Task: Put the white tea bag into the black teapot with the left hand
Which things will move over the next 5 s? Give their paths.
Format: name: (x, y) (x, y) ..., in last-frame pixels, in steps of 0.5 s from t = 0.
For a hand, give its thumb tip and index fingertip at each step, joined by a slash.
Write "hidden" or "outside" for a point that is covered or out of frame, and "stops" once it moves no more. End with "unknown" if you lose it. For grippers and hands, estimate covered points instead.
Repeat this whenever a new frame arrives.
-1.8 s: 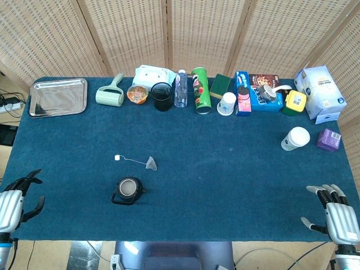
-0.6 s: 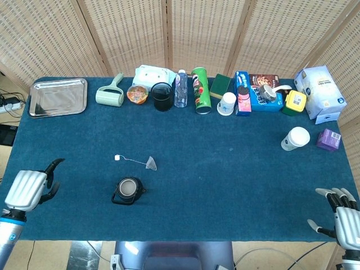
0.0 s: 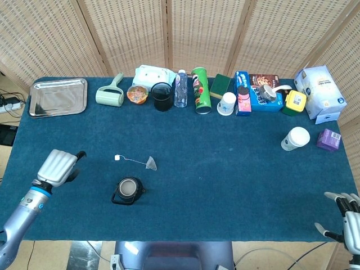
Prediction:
left robot hand: (79, 169)/(85, 155) (91, 164)/(97, 152) (101, 160)/(106, 149) (109, 158)/(112, 148) (116, 160)/(119, 150) (119, 160)/(122, 151) (119, 160)/(123, 152) (120, 160)/(123, 153) (121, 160)/(123, 155) stops
right robot hand: (315, 223)/(325, 194) (320, 224)/(331, 195) (325, 225)/(337, 196) (329, 227)/(343, 198) (332, 228)/(347, 199) stops

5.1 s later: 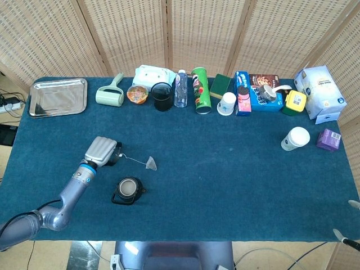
white tea bag with string and tag: (147, 163) (141, 161) (137, 162) (130, 168) (133, 178) (133, 184) (131, 184) (124, 187) (124, 188) (122, 187) (121, 187)
left robot hand: (120, 156)/(120, 153) (122, 154)/(122, 151) (122, 154)/(121, 151) (120, 161)/(120, 158) (119, 172)/(119, 168) (117, 181)/(117, 177) (110, 184)/(110, 181) (105, 188)/(104, 184) (109, 190)/(108, 187) (100, 183)/(99, 180) (90, 181)/(90, 178)

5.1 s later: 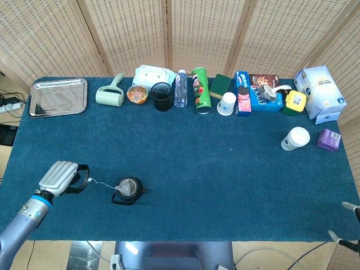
left robot hand: (88, 181)/(88, 178) (87, 191)/(94, 170) (90, 196)/(110, 179) (100, 200)/(120, 186) (103, 200)/(122, 186) (106, 200)/(126, 186) (109, 200)/(128, 186) (112, 199)/(129, 185) (109, 196)/(128, 179) (100, 186)/(118, 163) (75, 182)/(83, 155)
right robot hand: (328, 231)/(342, 203) (328, 231)/(343, 203) (328, 231)/(341, 203) (331, 231)/(345, 204) (332, 232)/(347, 206) (333, 233)/(348, 207) (334, 233)/(349, 207) (334, 233)/(350, 207) (333, 231)/(348, 205) (329, 227)/(343, 200) (319, 220)/(330, 191)

